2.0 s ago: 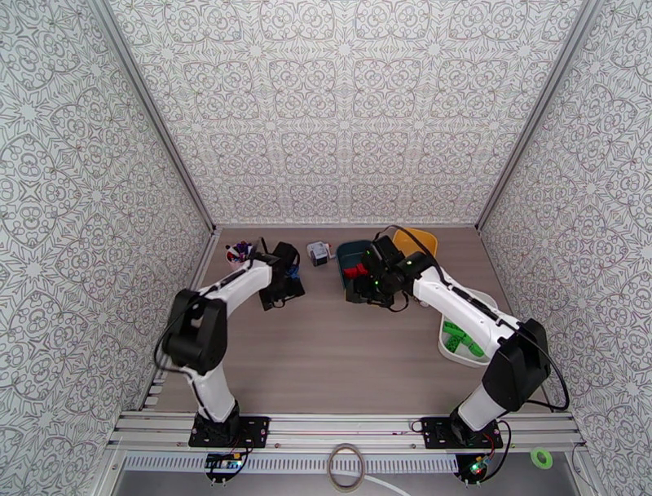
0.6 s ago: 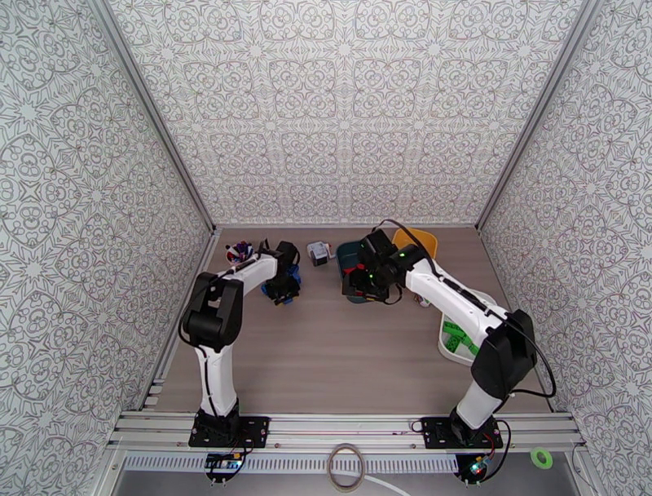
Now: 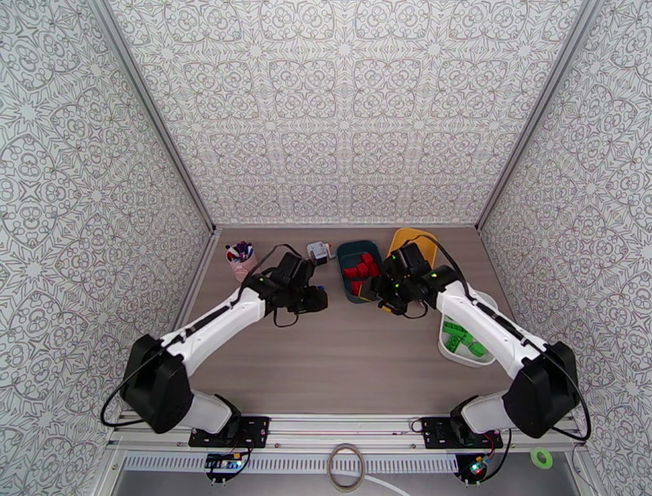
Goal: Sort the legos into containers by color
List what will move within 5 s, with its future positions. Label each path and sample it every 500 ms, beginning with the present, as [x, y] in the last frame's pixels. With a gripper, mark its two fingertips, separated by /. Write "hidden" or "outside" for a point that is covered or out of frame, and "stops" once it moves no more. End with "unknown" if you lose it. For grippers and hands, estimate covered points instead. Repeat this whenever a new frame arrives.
long blue lego brick: [320, 292] [348, 298] hidden hidden hidden [406, 273] [405, 268] [404, 263] [403, 259] hidden hidden
left gripper: [322, 304]/[324, 293] [349, 311]/[351, 299] [356, 314]/[359, 301] [363, 314]/[362, 296] [358, 305]/[343, 266] [320, 286]/[298, 252] [296, 289]/[293, 262] [272, 292]/[288, 272] [254, 294]/[284, 281] [263, 292]/[285, 282] [272, 291]/[286, 284]
right gripper: [362, 294]/[385, 309] [361, 290]/[382, 306] [361, 295]/[379, 310] [363, 298]/[376, 311] [376, 290]/[384, 301] [407, 266]/[417, 277] [400, 260]/[415, 272] [393, 253]/[412, 266] [387, 250]/[410, 263] [386, 257]/[408, 271] [385, 265]/[405, 279]

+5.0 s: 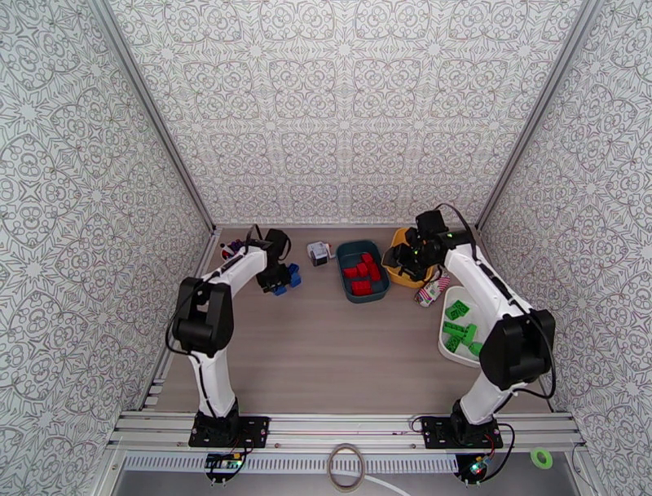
blue lego brick: [279, 289] [330, 276] [380, 265] [401, 266] hidden hidden [401, 270] [401, 270] [401, 270] hidden [401, 270]
blue lego brick: [293, 280] [293, 280] [293, 280] hidden [293, 280] [293, 280] [293, 280] [293, 280] [294, 284] [320, 270] [382, 264]
left gripper: [272, 291]/[286, 284] [324, 278]/[336, 271] [371, 267]/[384, 254] [380, 259]/[399, 242] [333, 263]/[358, 250] [297, 273]/[325, 261] [281, 283]/[311, 271] [280, 285]/[305, 274] [286, 286]/[302, 279] [313, 271]/[326, 264] [375, 268]/[384, 258]
right gripper: [385, 265]/[405, 279] [403, 284]/[424, 302] [414, 297]/[433, 318] [416, 299]/[436, 321] [395, 289]/[417, 306] [368, 280]/[393, 293] [345, 277]/[372, 285] [339, 275]/[367, 281] [341, 277]/[368, 284] [365, 274]/[392, 283] [398, 273]/[424, 288]

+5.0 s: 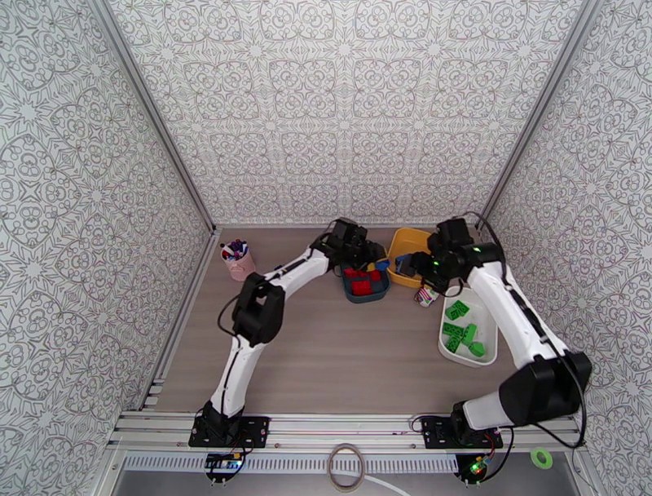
blue lego brick: [382, 264] [409, 263] [412, 273] hidden [412, 273] hidden hidden hidden hidden hidden [412, 274]
blue lego brick: hidden [292, 270] [292, 270] [292, 270] [292, 270] [292, 270] [292, 271] [292, 272] [323, 273] [366, 272] [400, 267]
left gripper: [375, 268]/[384, 258] [390, 262]/[408, 240] [363, 255]/[385, 234] [302, 258]/[330, 241] [271, 271]/[299, 262] [279, 266]/[304, 262] [281, 269]/[304, 266] [285, 271]/[300, 270] [316, 272]/[328, 269] [358, 274]/[368, 266] [390, 269]/[400, 255]
right gripper: [398, 273]/[424, 288] [413, 283]/[436, 301] [407, 282]/[433, 300] [383, 279]/[407, 293] [356, 281]/[380, 290] [349, 289]/[373, 295] [349, 292]/[372, 296] [349, 292]/[372, 296] [370, 290]/[391, 298] [397, 287]/[416, 301] [416, 290]/[435, 306]

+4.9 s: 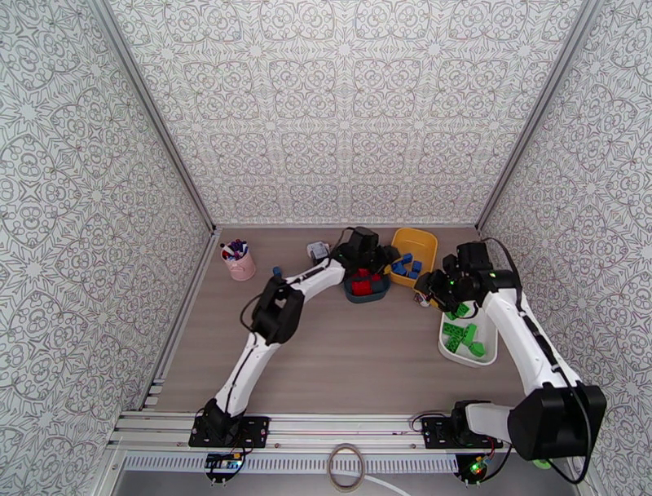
blue lego brick: [397, 267] [413, 264] [413, 264] hidden hidden hidden hidden hidden hidden [413, 264] [413, 264]
small blue lego brick: [277, 273] [277, 273] [277, 273] hidden [277, 273] [278, 273] [299, 267] [333, 262] [365, 265] [398, 267] [404, 267]
left gripper: [389, 270]/[398, 258] [391, 264]/[409, 244] [328, 259]/[352, 243] [273, 278]/[304, 266] [264, 279]/[291, 271] [270, 275]/[286, 270] [293, 268]/[304, 262] [324, 261]/[335, 252] [348, 259]/[364, 245] [373, 257]/[393, 237] [318, 264]/[350, 252]
right gripper: [416, 289]/[434, 305] [419, 293]/[439, 310] [396, 289]/[416, 303] [361, 284]/[384, 295] [349, 277]/[372, 286] [346, 274]/[369, 282] [367, 273]/[389, 284] [394, 277]/[415, 292] [405, 286]/[427, 303] [415, 295]/[440, 314] [420, 290]/[451, 303]

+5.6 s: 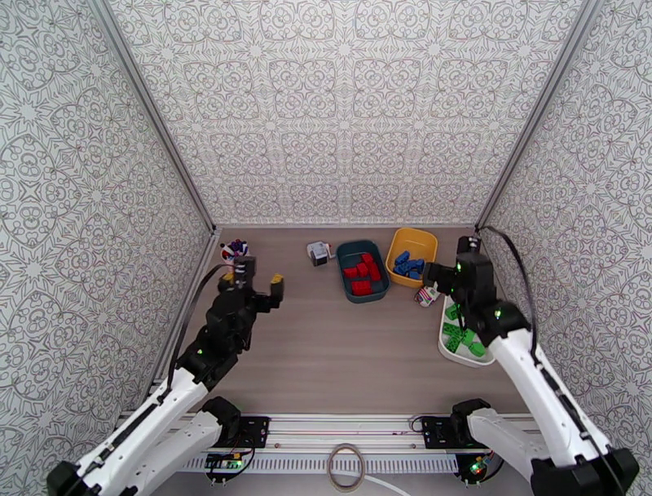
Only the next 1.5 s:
left gripper: [229, 277]/[277, 278] [212, 297]/[255, 289] [212, 295]/[252, 285] [213, 291]/[251, 282]

